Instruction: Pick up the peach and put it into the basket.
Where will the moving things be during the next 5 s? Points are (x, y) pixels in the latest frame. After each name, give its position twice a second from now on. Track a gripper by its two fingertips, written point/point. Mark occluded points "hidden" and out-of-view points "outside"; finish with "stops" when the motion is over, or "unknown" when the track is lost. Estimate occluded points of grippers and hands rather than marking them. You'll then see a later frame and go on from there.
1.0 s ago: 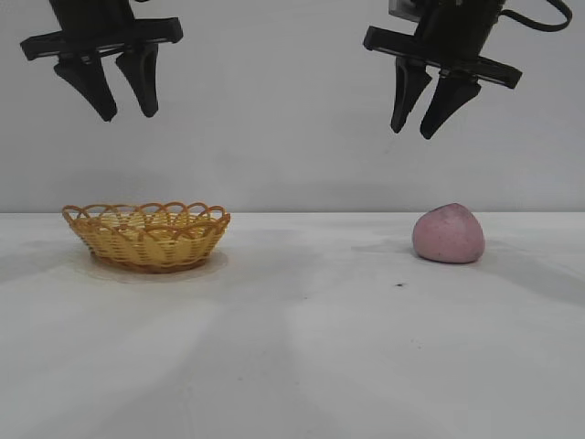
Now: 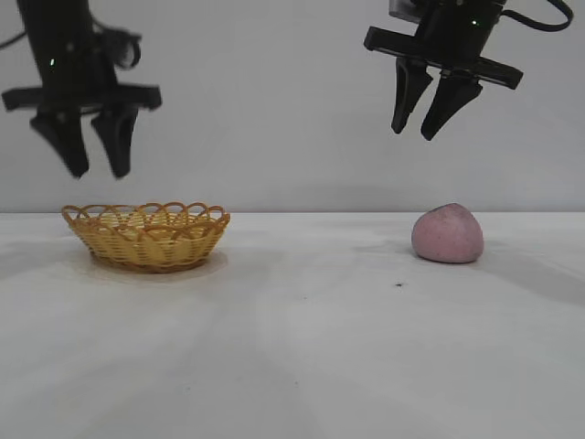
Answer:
yellow wicker basket: (146, 237) (161, 233) (251, 165) (280, 242) (280, 258) stops
left gripper: (79, 176)/(121, 177) (101, 223)/(114, 221) (167, 181)/(170, 161) (181, 261)/(191, 236) (130, 255)/(187, 215) (39, 187)/(96, 145) outside outside outside outside outside
right gripper: (397, 133)/(427, 139) (397, 133)/(427, 139) (396, 134)/(426, 140) (398, 134)/(428, 141) (396, 133)/(426, 141) (394, 133)/(425, 140) (392, 133)/(424, 140) (391, 133)/(422, 141) (393, 136)/(424, 143) (395, 137)/(426, 144) (410, 164)/(441, 169)

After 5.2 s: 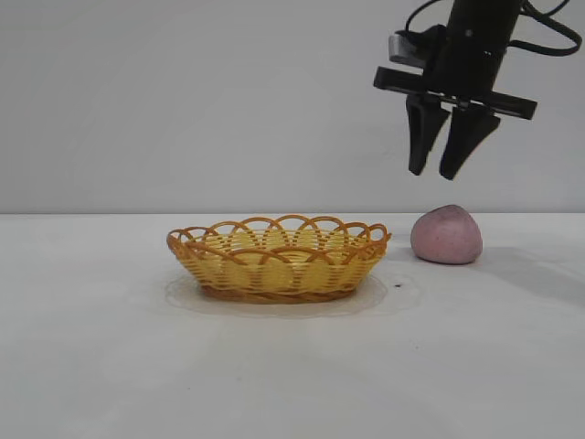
pink peach: (448, 235) (379, 203) (289, 160) (284, 244) stops
right gripper: (415, 174)/(447, 178) (366, 170)/(392, 168) (284, 134)/(303, 125) (271, 219)/(299, 217) (312, 157)/(372, 160) (433, 145)/(491, 150) (526, 185)/(583, 189) outside outside outside outside

